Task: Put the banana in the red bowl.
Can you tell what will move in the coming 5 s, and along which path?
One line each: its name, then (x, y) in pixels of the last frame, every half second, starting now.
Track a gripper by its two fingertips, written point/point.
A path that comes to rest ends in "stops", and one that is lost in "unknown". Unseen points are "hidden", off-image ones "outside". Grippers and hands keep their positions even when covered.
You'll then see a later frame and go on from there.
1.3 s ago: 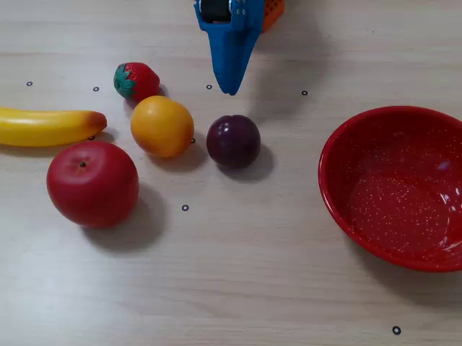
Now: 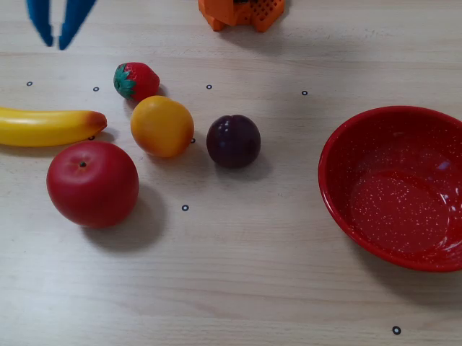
yellow banana: (26, 126) (26, 126) (26, 126) (26, 126) (27, 125) (27, 125) (108, 118) (189, 111) (308, 97) (395, 113) (405, 141)
blue gripper: (62, 49)/(50, 46) (38, 55)/(16, 55) (27, 55)/(0, 68) (31, 76)/(7, 96) (34, 98)/(14, 123) (38, 119)/(21, 151) (118, 117)/(107, 149) (198, 114)/(194, 147) (321, 101)/(335, 130) (411, 106)/(439, 134) (423, 131)/(455, 161)

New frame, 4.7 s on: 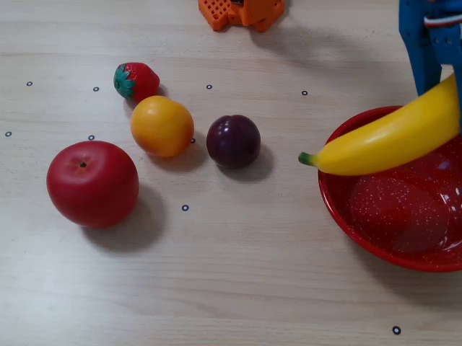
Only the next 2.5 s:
yellow banana: (414, 128) (398, 149) (426, 185) (424, 179) (424, 175) (423, 170)
blue gripper: (431, 115)/(461, 144) (417, 141)/(450, 172) (427, 138)/(460, 159) (378, 62)/(383, 63) (262, 17)/(262, 17) (231, 33)/(227, 32)

